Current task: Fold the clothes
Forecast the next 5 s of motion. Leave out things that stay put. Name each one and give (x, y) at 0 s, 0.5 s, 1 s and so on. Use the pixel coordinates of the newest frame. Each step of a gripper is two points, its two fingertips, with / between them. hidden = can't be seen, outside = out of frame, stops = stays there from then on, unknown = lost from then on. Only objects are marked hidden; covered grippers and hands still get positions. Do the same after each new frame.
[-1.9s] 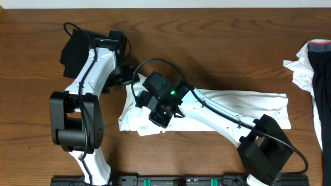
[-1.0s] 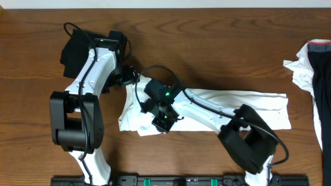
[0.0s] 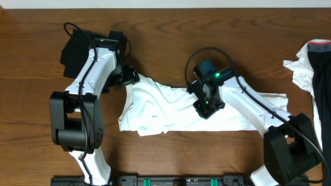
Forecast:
robot's right gripper: (200, 116)/(206, 112) (195, 110)/(202, 104) (195, 113)/(202, 106) (197, 110)/(198, 109) (194, 109)/(196, 107) (182, 115)/(186, 107) (185, 110)/(186, 109) (186, 118)/(188, 114) (182, 123)/(188, 113) (184, 124)/(191, 116) (186, 125)/(193, 118)

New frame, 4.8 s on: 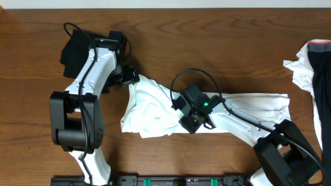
white T-shirt: (199, 111) (199, 111) (199, 111) (199, 110) (199, 110) (200, 109) (202, 108) (204, 107) (213, 106) (212, 104) (198, 105)
robot's right gripper: (183, 126)/(191, 117) (198, 99)/(211, 92) (264, 97)/(286, 103) (277, 107)/(295, 116) (276, 103)/(289, 109) (275, 101)/(290, 108) (278, 101)/(285, 104) (281, 99)/(281, 99) (298, 88)/(298, 88) (281, 78)/(281, 78) (231, 82)/(231, 82)

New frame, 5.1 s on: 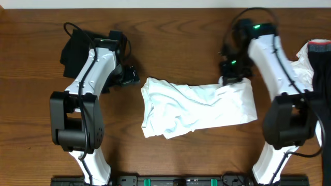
robot's right gripper: (222, 85)/(222, 85) (197, 103)/(203, 102) (203, 97)/(212, 96) (204, 114)/(207, 114) (199, 107)/(200, 107) (198, 93)/(200, 92) (196, 85)/(202, 83) (255, 79)/(270, 81) (251, 92)/(265, 94) (235, 95)/(245, 98) (232, 96)/(240, 99)

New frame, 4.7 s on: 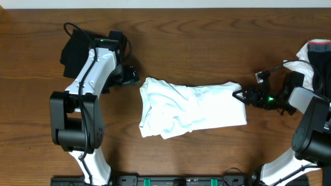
white T-shirt: (190, 107) (190, 107) (189, 107) (191, 107) (215, 99) (230, 92) (230, 92) (227, 95) (225, 96) stops
robot's right gripper: (233, 94)/(241, 97) (232, 98)/(239, 101) (230, 99)/(236, 101) (236, 101)/(236, 101) (282, 78)/(282, 78) (252, 72)/(253, 72) (212, 94)/(216, 93) (189, 101)/(202, 95) (208, 99)/(208, 99) (206, 117)/(206, 117) (202, 85)/(202, 85)

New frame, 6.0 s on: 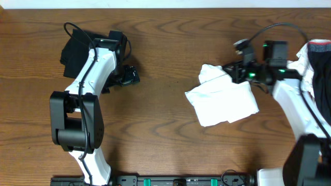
white T-shirt: (224, 96) (224, 96) (224, 96) (224, 96) (224, 96) (224, 96) (221, 96) (207, 95) (195, 89) (192, 87) (190, 86)
robot's left gripper: (110, 91)/(133, 84) (110, 91)/(133, 84) (127, 89)/(149, 82) (175, 97)/(197, 95) (189, 109)/(212, 107) (193, 109)/(209, 107) (200, 104)/(201, 104) (179, 98)/(179, 98) (170, 94)/(171, 94) (167, 86)/(168, 86) (168, 81)/(168, 81)
robot's right gripper: (225, 67)/(225, 67) (232, 81)/(232, 81) (242, 68)/(252, 68) (279, 78)/(293, 84) (274, 82)/(288, 89) (271, 81)/(286, 89) (269, 82)/(279, 88) (245, 80)/(250, 81) (224, 72)/(224, 72) (217, 72)/(217, 72) (222, 72)/(222, 72)

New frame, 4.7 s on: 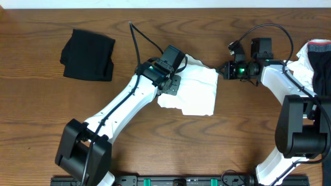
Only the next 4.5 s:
white T-shirt: (190, 86) (190, 86) (197, 89) (204, 92) (213, 94) (213, 94) (213, 94) (215, 91) stops
robot's left gripper: (167, 83)/(168, 83) (172, 80)/(172, 80) (194, 78)/(195, 78) (236, 93)/(241, 95) (235, 89)/(254, 97) (165, 75)/(184, 78) (151, 74)/(171, 76) stops
robot's right gripper: (216, 70)/(216, 70) (231, 77)/(231, 77) (249, 90)/(249, 90) (256, 95)/(256, 95) (271, 96)/(273, 98) (274, 99)/(283, 106) (256, 98)/(274, 106) (264, 88)/(268, 90) (261, 74)/(276, 78) (267, 93)/(282, 102)

